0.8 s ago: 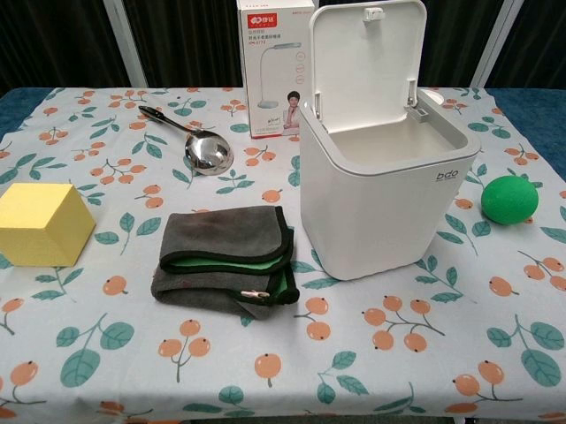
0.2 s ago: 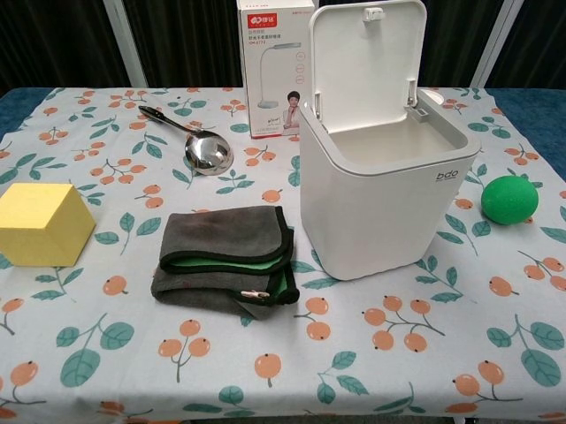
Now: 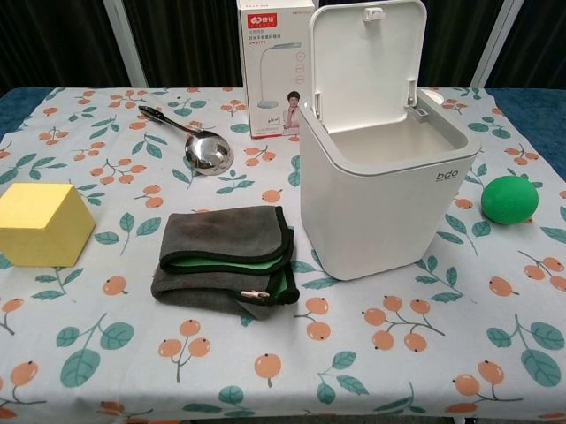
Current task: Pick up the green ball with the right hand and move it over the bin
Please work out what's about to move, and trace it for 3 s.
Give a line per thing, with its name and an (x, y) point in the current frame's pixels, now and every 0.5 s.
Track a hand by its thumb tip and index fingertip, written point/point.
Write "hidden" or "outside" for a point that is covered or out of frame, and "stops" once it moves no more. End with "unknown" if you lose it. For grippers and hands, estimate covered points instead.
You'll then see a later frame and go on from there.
green ball: (509, 200) (509, 200) (509, 200) (528, 176) (551, 125) (479, 59) (411, 125)
right robot hand: outside outside (539, 241)/(487, 156) (537, 211)/(498, 151) (543, 158)/(517, 113) (471, 104)/(432, 51) (438, 140)/(380, 52)

